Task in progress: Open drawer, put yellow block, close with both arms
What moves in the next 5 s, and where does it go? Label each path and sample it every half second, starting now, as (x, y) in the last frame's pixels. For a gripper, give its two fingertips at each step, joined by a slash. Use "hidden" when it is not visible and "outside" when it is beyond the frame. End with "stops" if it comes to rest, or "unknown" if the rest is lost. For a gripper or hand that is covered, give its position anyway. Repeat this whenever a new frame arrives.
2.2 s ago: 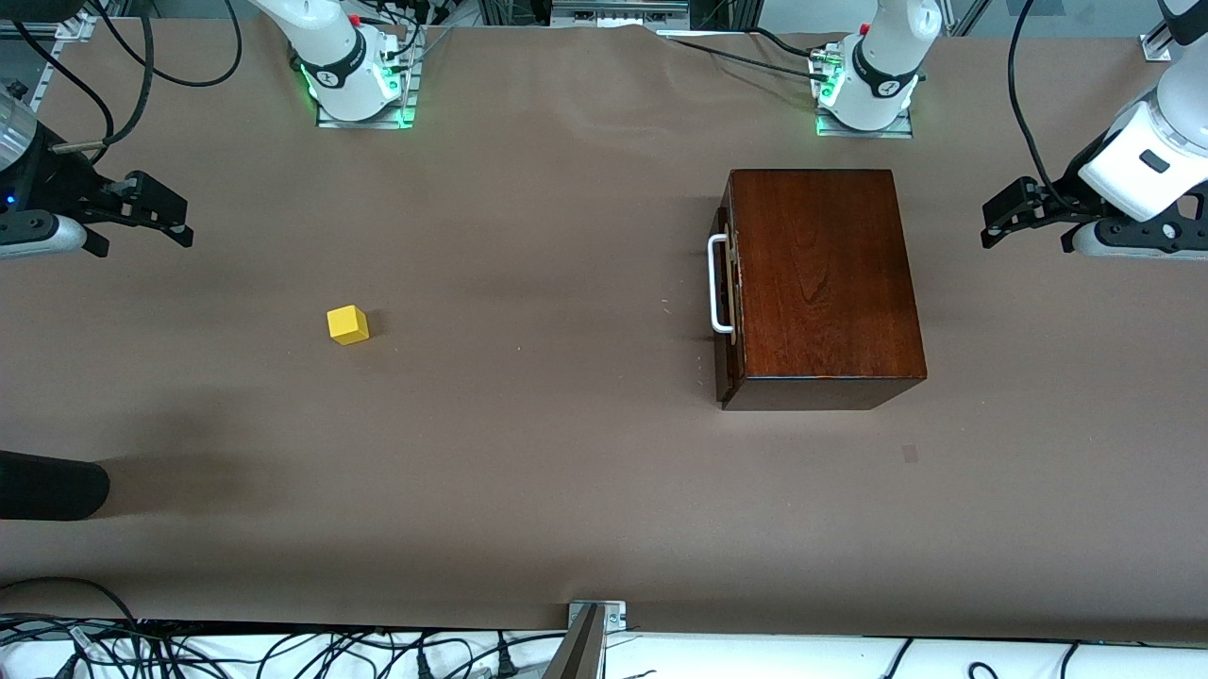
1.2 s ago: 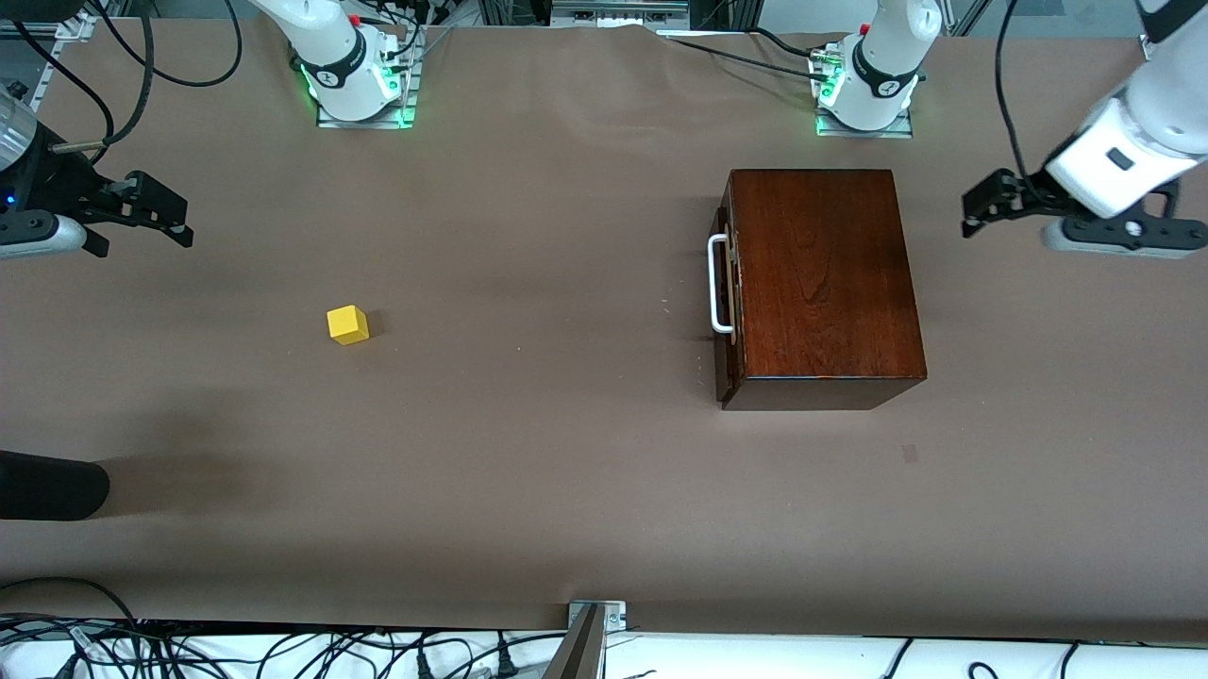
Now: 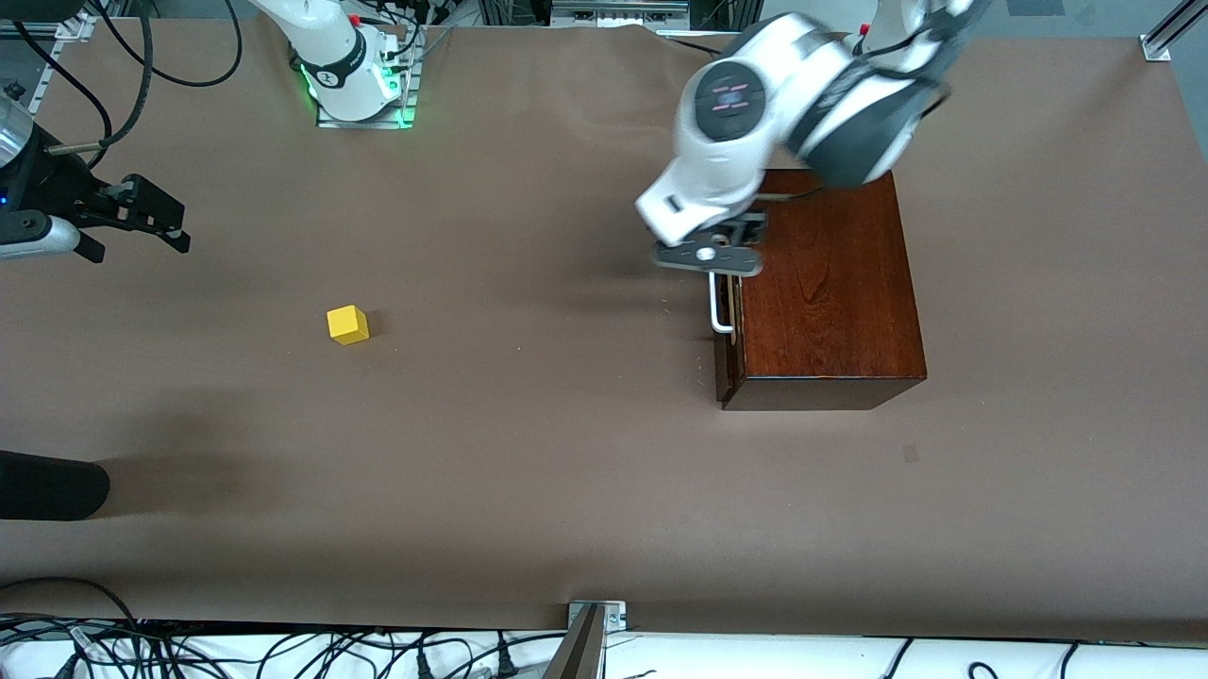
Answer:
wooden drawer with white handle: (808, 287) (808, 287) (808, 287) (797, 287) (780, 287) (765, 287) (746, 287) (736, 287) stops
robot's left gripper: (675, 232)/(735, 239) (664, 259)/(719, 262) (668, 260)/(721, 262) (662, 273)/(713, 272) (636, 276)/(687, 274) (619, 276)/(669, 275) (600, 276)/(650, 276) (588, 277)/(639, 277) (593, 270)/(646, 267) (645, 251)/(707, 247) (797, 275)/(873, 271)
robot's right gripper: (105, 255)/(184, 247) (104, 256)/(183, 248) (103, 256)/(182, 248) (102, 257)/(181, 249) (102, 258)/(180, 249) (102, 258)/(181, 250) (102, 258)/(181, 250) (102, 258)/(181, 250) (102, 258)/(181, 250) (109, 266)/(187, 257) (163, 274)/(235, 262)

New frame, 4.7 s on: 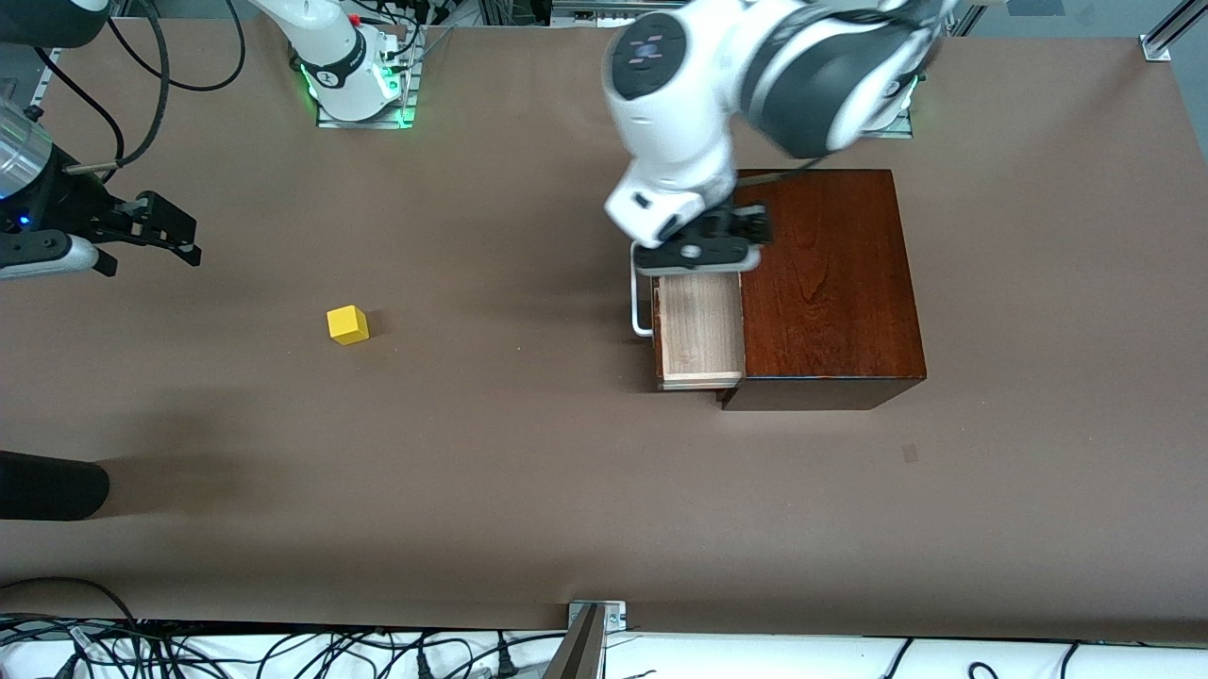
yellow block: (347, 324) (347, 324) (347, 324) (347, 324) (347, 324) (347, 324) (358, 319) (388, 306) (509, 270) (644, 235) (682, 230)
robot's left gripper: (682, 253)/(749, 249) (857, 284)/(935, 282) (981, 275)/(1055, 279) (1001, 256)/(1074, 260) (997, 251)/(1071, 255) (993, 251)/(1067, 255) (990, 250)/(1064, 255) (988, 250)/(1063, 255) stops
robot's right gripper: (117, 269)/(194, 260) (183, 283)/(253, 272) (256, 320)/(315, 308) (298, 322)/(350, 313) (311, 325)/(361, 316) (324, 326)/(367, 318) (334, 331)/(362, 325) (354, 328)/(387, 315) (496, 278)/(524, 255) (643, 251)/(658, 222) (677, 236)/(680, 207)

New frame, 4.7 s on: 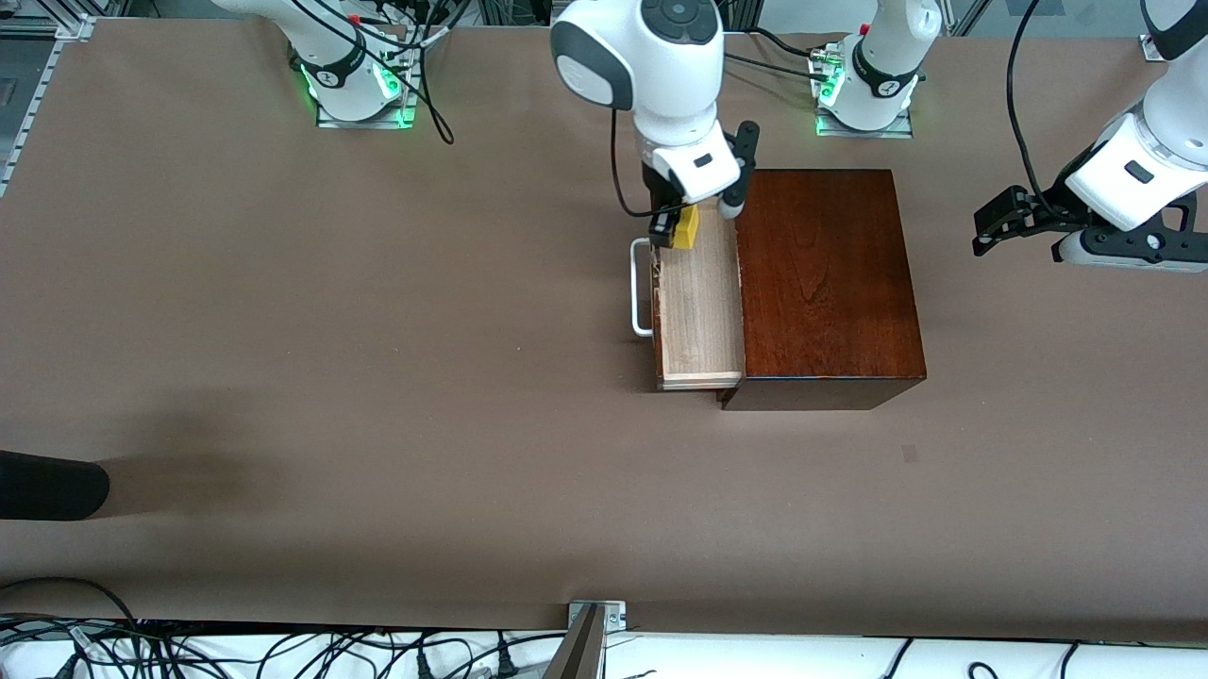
yellow block: (681, 226) (682, 233) (683, 240) (682, 247) stops
robot's left gripper: (980, 246)/(1054, 252) (982, 246)/(1057, 252) (981, 245)/(1056, 251) (981, 245)/(1056, 251) (981, 244)/(1056, 251) (980, 242)/(1055, 248) (976, 238)/(1051, 245) (877, 194)/(950, 215) (722, 189)/(776, 231) (625, 220)/(653, 273) (605, 251)/(611, 300)
robot's right gripper: (666, 244)/(674, 215) (681, 239)/(682, 210) (677, 255)/(677, 227) (674, 269)/(673, 242) (673, 274)/(671, 244) (681, 276)/(683, 226) (554, 286)/(582, 225) (288, 285)/(356, 228) (116, 266)/(190, 226) (99, 236)/(174, 212) (88, 231)/(167, 214)

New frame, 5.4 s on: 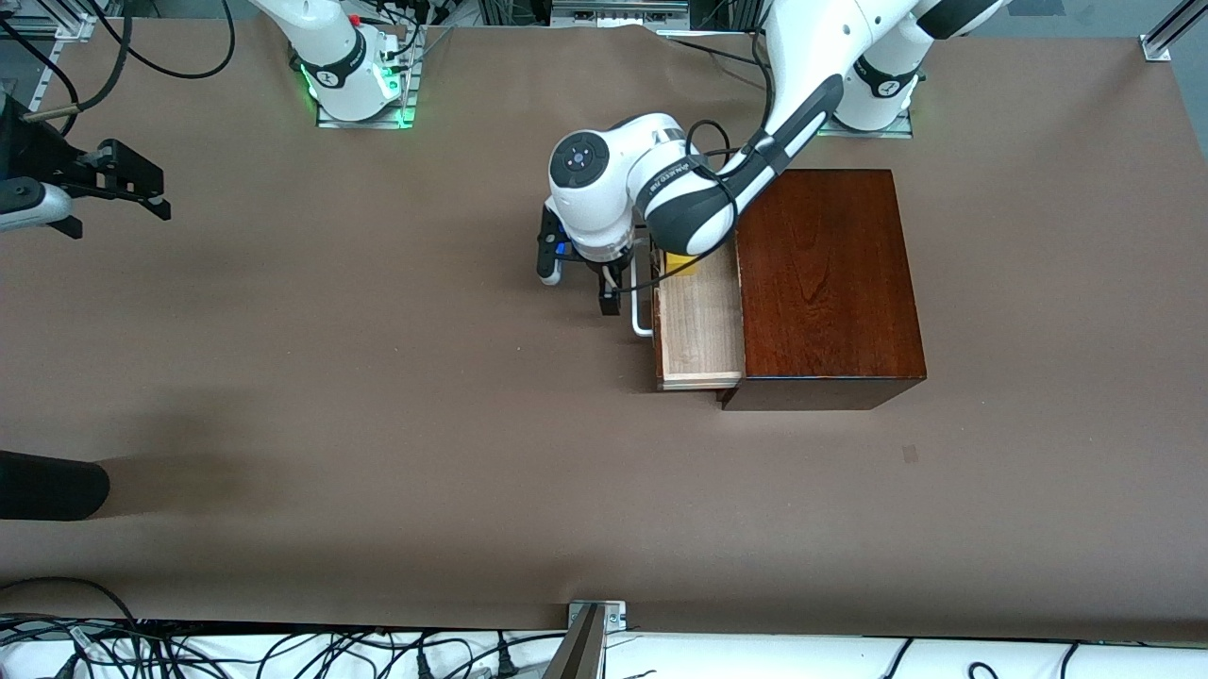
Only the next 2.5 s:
wooden drawer with white handle: (730, 287) (758, 287) (793, 287) (808, 287) stops
robot's left gripper: (619, 259)/(616, 307) (662, 255)/(663, 305) (687, 248)/(691, 299) (703, 250)/(708, 301) (690, 238)/(706, 288) (726, 188)/(777, 228)

